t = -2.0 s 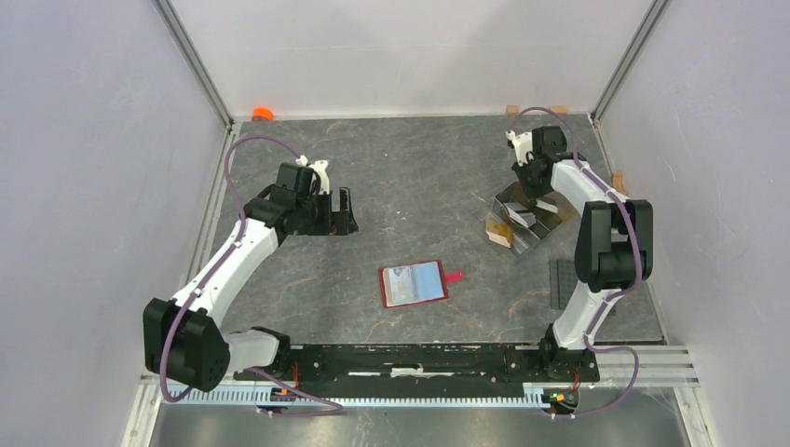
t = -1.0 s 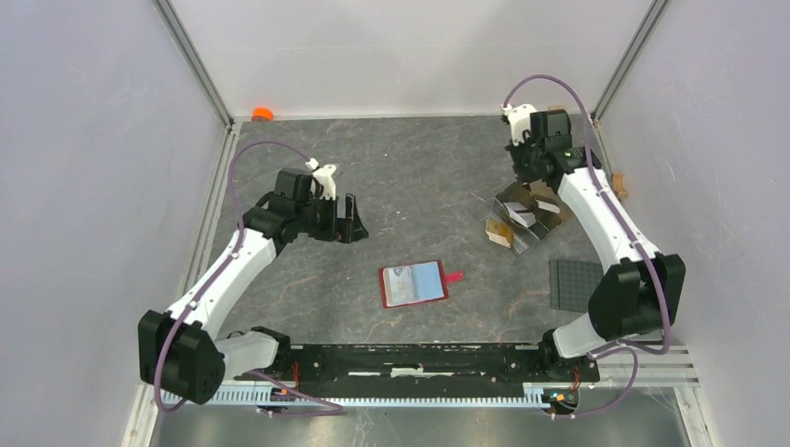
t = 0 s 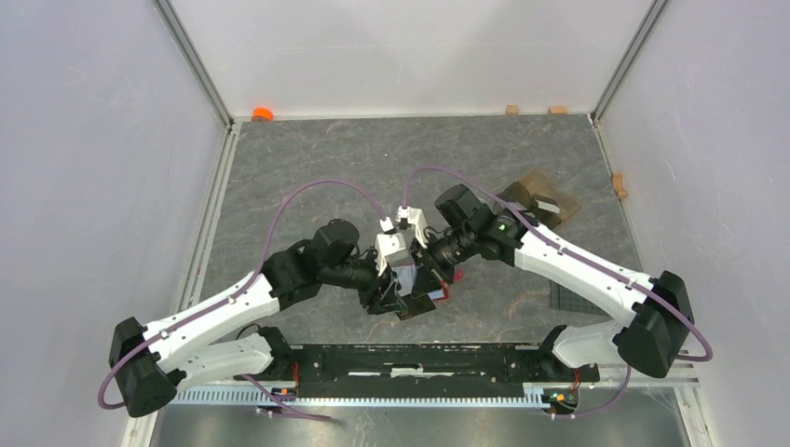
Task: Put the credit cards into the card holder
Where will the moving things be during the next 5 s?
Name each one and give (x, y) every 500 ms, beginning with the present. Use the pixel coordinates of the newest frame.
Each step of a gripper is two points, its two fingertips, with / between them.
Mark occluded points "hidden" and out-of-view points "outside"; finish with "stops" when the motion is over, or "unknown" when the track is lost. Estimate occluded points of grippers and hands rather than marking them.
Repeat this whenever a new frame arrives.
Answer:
black credit card: (416, 305) (417, 297) (414, 269) (412, 258) (412, 257) (424, 263) (424, 268) (421, 273) (420, 280) stops
robot's left gripper: (402, 288)/(407, 307) (408, 301)/(408, 301) (410, 274)/(410, 274) (408, 263)/(408, 263) (409, 261)/(409, 261) (379, 273)/(404, 269) (368, 287)/(391, 281) (377, 287)/(393, 283) stops
robot's right gripper: (412, 294)/(412, 294) (411, 295)/(417, 277) (421, 253)/(431, 239) (417, 246)/(418, 243) (414, 252)/(414, 252) (432, 260)/(432, 260) (426, 265)/(426, 265) (423, 268)/(423, 268) (424, 275)/(424, 275) (421, 279)/(421, 279) (419, 279)/(419, 279)

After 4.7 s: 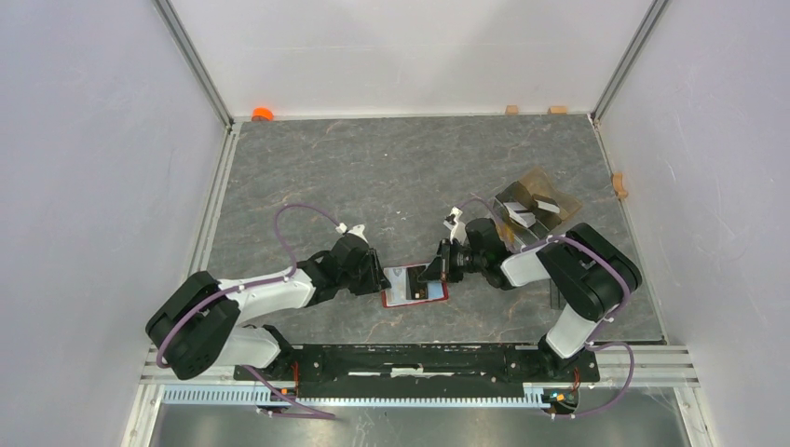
red card holder: (415, 284) (415, 284) (416, 284) (420, 282) (427, 280) stops
robot's left gripper: (382, 286)/(390, 284) (383, 286)/(390, 285) (386, 285)/(390, 285) (384, 285)/(390, 284) (385, 280)/(394, 279) (393, 281)/(402, 280) (398, 284)/(402, 283) (399, 283)/(402, 283) (378, 255)/(406, 254) (347, 224)/(376, 226) (340, 227)/(369, 229)
robot's right gripper: (420, 279)/(420, 279) (417, 279)/(417, 279) (408, 279)/(410, 279) (410, 276)/(418, 275) (416, 271)/(432, 266) (426, 275)/(441, 270) (422, 283)/(432, 279) (416, 284)/(424, 281) (425, 239)/(450, 225) (469, 237)/(495, 217) (478, 248)/(498, 231)

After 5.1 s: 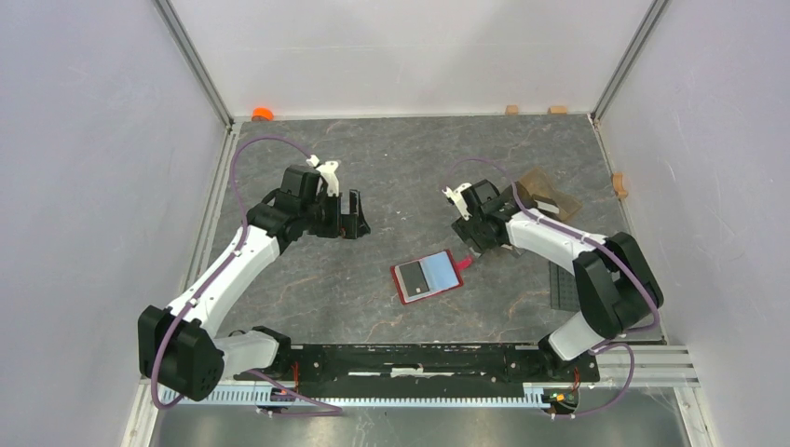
clear plastic card box: (530, 212) (528, 214) (525, 217) (524, 218) (523, 219) (523, 221) (522, 222) (521, 224) stops
gold credit cards: (501, 236) (500, 239) (498, 245) (498, 245) (498, 246) (498, 249) (498, 252) (497, 249) stops
robot's right gripper: (478, 248)/(497, 232) (475, 248)/(489, 236) (477, 247)/(484, 241) (471, 250)/(481, 242) (474, 255)/(491, 239) (470, 257)/(483, 243) (477, 256)/(492, 242) (485, 233)/(508, 220) (491, 230)/(513, 217) (489, 226)/(505, 216) (487, 223)/(497, 217)

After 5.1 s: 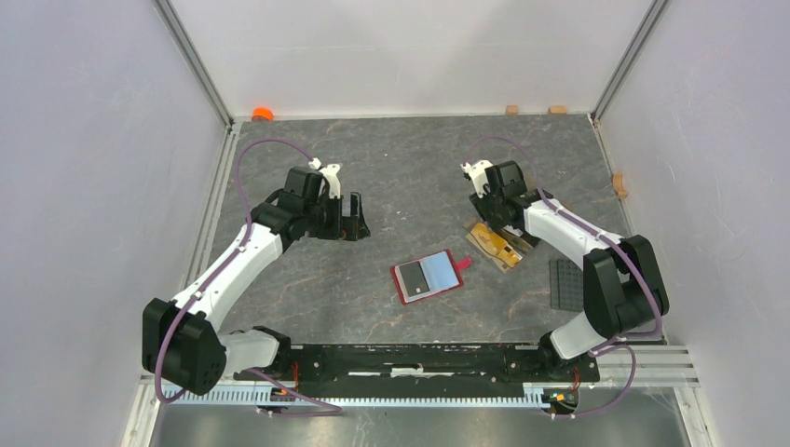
robot's right gripper: (488, 223)/(497, 217) (497, 219)/(497, 219) (501, 219)/(502, 219) (490, 229)/(512, 214) (494, 226)/(506, 218) (492, 223)/(499, 218) (495, 220)/(495, 220) (499, 216)/(499, 216) (513, 207)/(547, 197) (511, 211)/(541, 197) (516, 212)/(531, 203)

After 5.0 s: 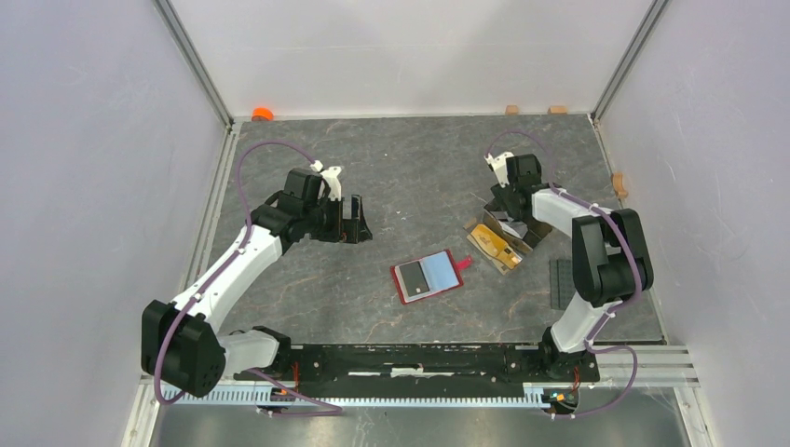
robot's right gripper: (516, 212)/(532, 203) (520, 212)/(532, 206) (526, 207)/(530, 205) (532, 191)/(532, 191) (530, 189)/(533, 187) (509, 208)/(532, 195) (510, 213)/(530, 204) (521, 214)/(530, 210) (527, 211)/(529, 210) (538, 202)/(539, 202) (534, 205)/(538, 204)

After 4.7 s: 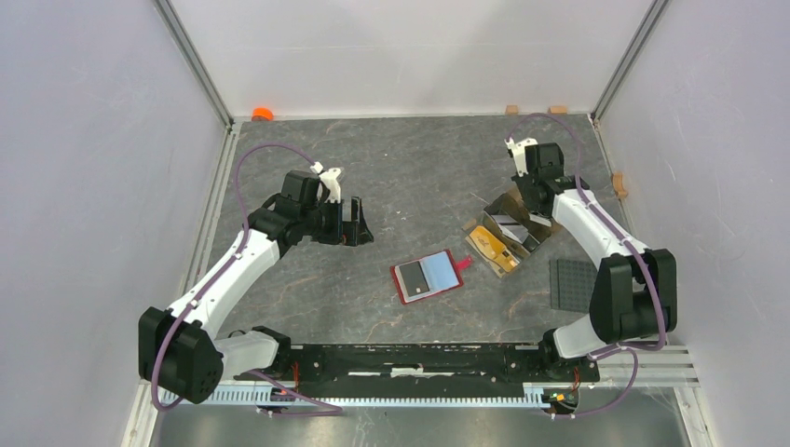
robot's right gripper: (538, 201)/(538, 201) (531, 207)/(536, 205) (530, 208)/(535, 206) (532, 201)/(535, 200) (527, 204)/(531, 202) (536, 194)/(536, 194) (540, 196)/(540, 196) (521, 204)/(521, 204) (522, 211)/(523, 210) (519, 222)/(538, 215) (526, 223)/(551, 217)

